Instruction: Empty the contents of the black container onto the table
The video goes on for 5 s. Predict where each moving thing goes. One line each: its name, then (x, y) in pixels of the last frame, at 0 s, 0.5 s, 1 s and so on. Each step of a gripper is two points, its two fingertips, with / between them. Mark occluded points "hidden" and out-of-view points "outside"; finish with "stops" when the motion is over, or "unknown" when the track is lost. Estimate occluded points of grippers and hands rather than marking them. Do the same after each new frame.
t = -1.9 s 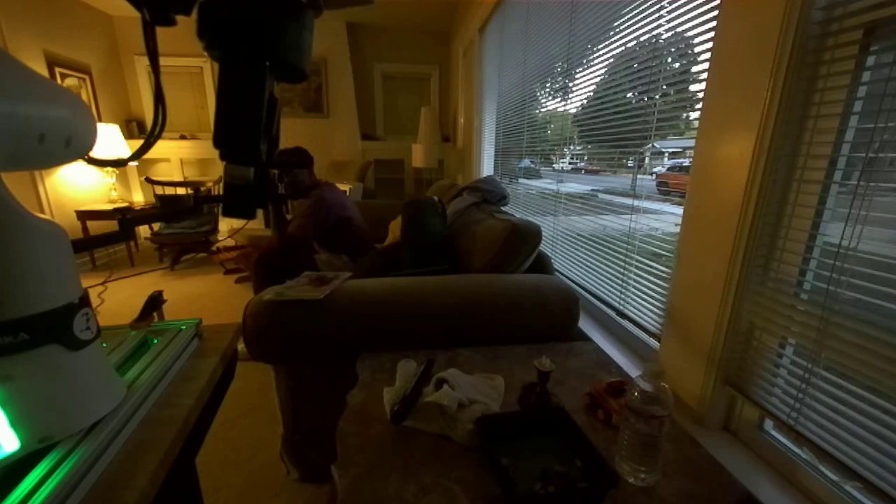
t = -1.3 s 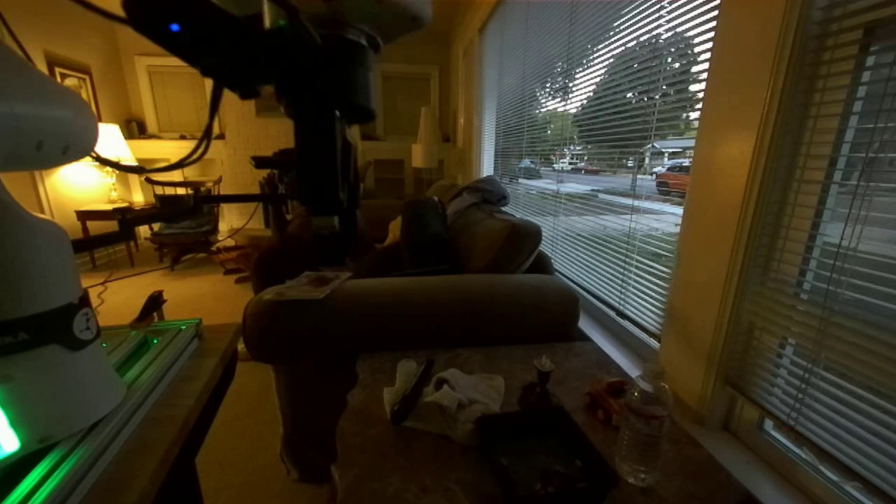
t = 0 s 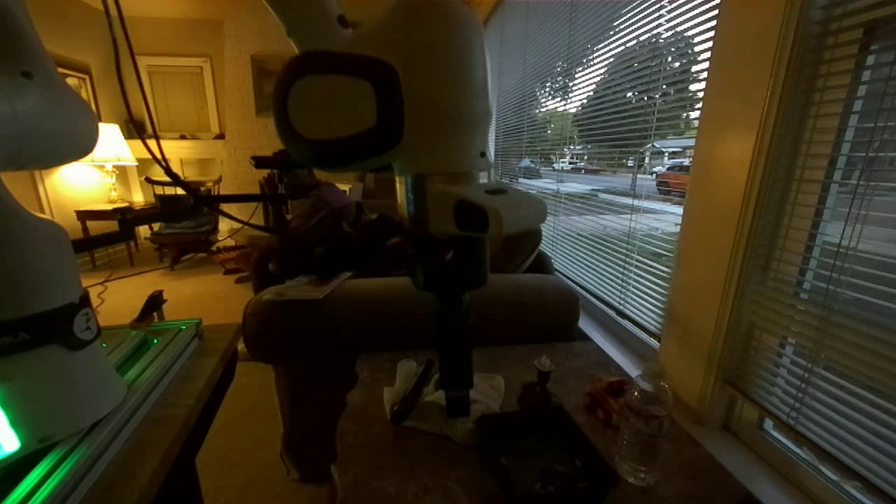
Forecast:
gripper: (459, 413)/(456, 364) (529, 443)/(505, 391) (566, 478)/(529, 425) (577, 493)/(544, 437) outside/(536, 451) outside/(535, 463) outside/(556, 470) (576, 502)/(568, 484) (572, 496)/(569, 489) (579, 491)/(576, 485) (584, 478)/(581, 472)

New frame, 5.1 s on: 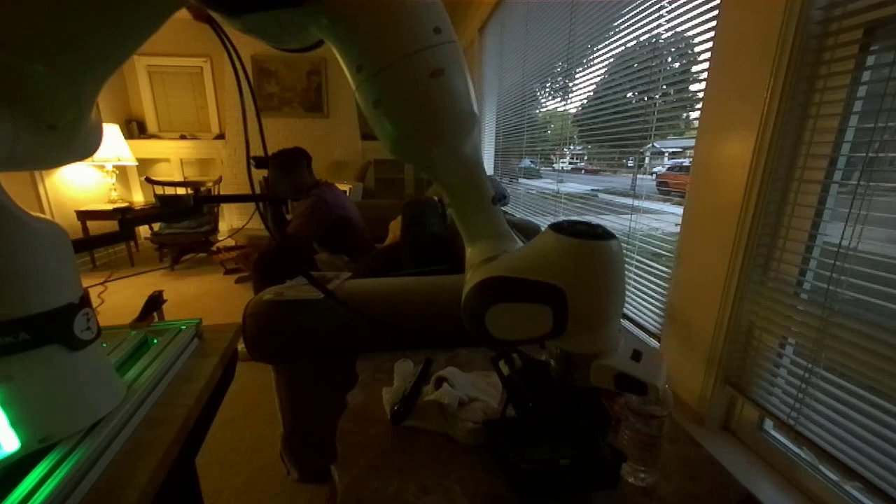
black container: (556, 462) (564, 454) (561, 444) (558, 432) (556, 419) (555, 406) (562, 391) (569, 376) (576, 355) (577, 345) (570, 357)
gripper: (585, 477)/(581, 471) (599, 463)/(595, 458) (597, 437)/(592, 434) (587, 406)/(582, 405) (584, 390)/(579, 390) (581, 372)/(577, 374) (574, 360)/(570, 362) (576, 341)/(573, 344) (585, 311)/(583, 314) (582, 300)/(580, 304) (575, 320)/(573, 323)

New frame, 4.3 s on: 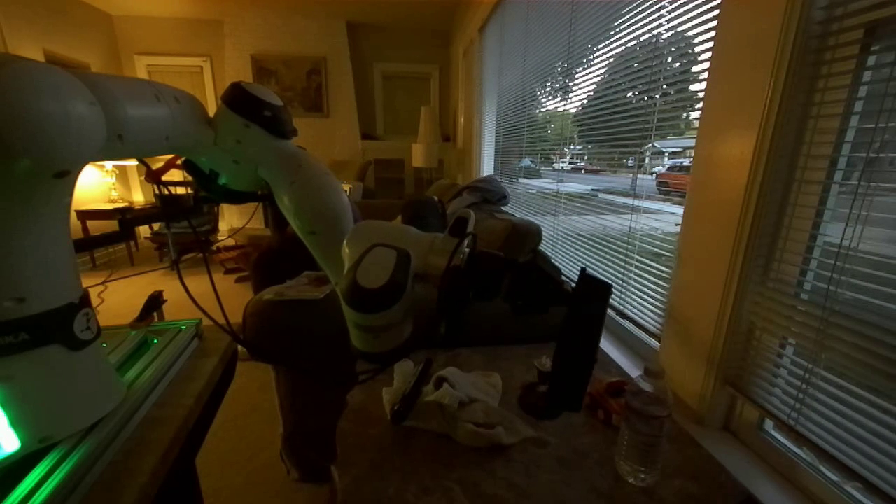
black container: (580, 340) (572, 356) (568, 355) (566, 357) (574, 336) (581, 325) (589, 303) (594, 314) (593, 352) (581, 389) (561, 417)
gripper: (584, 297)/(582, 301) (577, 316)/(575, 319) (571, 318)/(569, 321) (566, 318)/(564, 321) (573, 297)/(571, 301) (577, 286)/(576, 289) (585, 258)/(583, 262) (586, 250)/(585, 254) (598, 312)/(595, 315) (602, 354)/(598, 356) (592, 400)/(588, 400)

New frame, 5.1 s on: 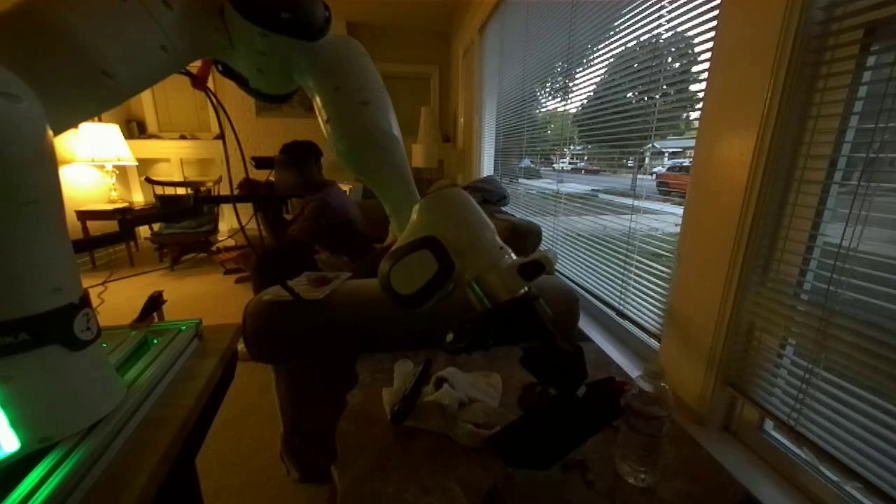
black container: (556, 424) (548, 440) (534, 434) (523, 435) (511, 445) (498, 454) (490, 459) (482, 464) (476, 469) stops
gripper: (588, 408)/(584, 408) (581, 435)/(578, 432) (563, 445)/(560, 442) (545, 454)/(543, 449) (526, 470)/(524, 464) (519, 488)/(517, 481) (510, 494)/(507, 488) outside/(498, 498) outside outside/(500, 497) (500, 491)/(479, 437)

